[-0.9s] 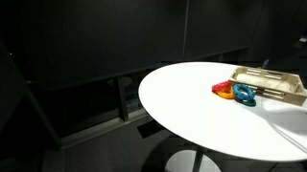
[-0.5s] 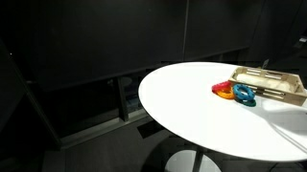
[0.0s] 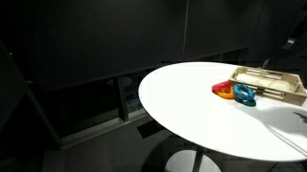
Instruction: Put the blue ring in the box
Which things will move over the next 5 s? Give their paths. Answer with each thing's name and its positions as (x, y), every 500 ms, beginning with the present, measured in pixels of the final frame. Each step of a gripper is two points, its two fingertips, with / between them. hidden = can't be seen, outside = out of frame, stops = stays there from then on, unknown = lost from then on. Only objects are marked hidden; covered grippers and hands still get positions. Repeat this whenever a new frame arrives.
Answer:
blue ring: (244, 92) (244, 92) (244, 92) (244, 92) (244, 92) (244, 92) (244, 92) (244, 92) (243, 92) (240, 88) (239, 81)
gripper: (293, 40)/(286, 49) (273, 44)/(265, 52) (255, 57)/(248, 64) (250, 70)/(242, 77) (248, 74)/(241, 81) (248, 77)/(241, 85) (246, 84)/(240, 93) (245, 91)/(240, 99) (242, 94)/(240, 97) (241, 91)/(239, 94) (241, 79)/(239, 81)

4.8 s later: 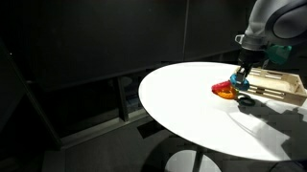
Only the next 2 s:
gripper: (240, 84)/(238, 87) (245, 73)/(242, 75) (250, 69)/(248, 70) (254, 66)/(248, 69) (273, 58)/(266, 61)

